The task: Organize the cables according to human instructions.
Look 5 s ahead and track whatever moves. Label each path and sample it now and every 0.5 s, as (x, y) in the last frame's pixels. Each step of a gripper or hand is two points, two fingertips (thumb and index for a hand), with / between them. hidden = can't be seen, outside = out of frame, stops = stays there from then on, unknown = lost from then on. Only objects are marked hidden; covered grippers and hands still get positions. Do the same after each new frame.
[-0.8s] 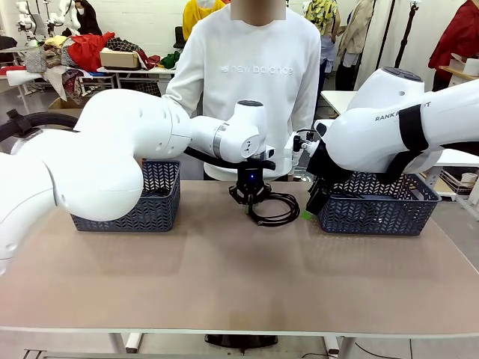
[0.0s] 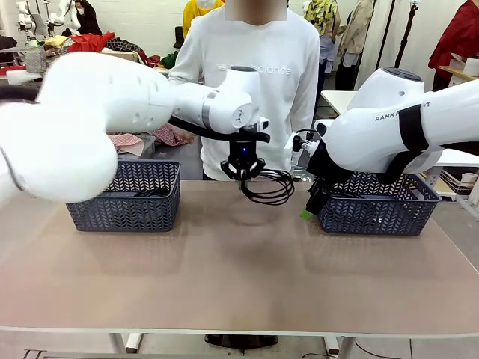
coiled black cable: (267, 187) (236, 174) (204, 169) (177, 167) (158, 166) (144, 167) (140, 174) (139, 189) (138, 197) stops
hand on the left: (192, 138)/(189, 144) (201, 168)/(198, 173) outside outside outside outside outside outside outside outside outside
robot's left gripper: (246, 188)/(242, 188) (213, 174)/(209, 175) (178, 171)/(173, 172) (152, 170)/(148, 171) (131, 169)/(127, 170) (116, 172)/(112, 173) (118, 174)/(110, 176) (125, 168)/(104, 174) (130, 165)/(101, 173) stops

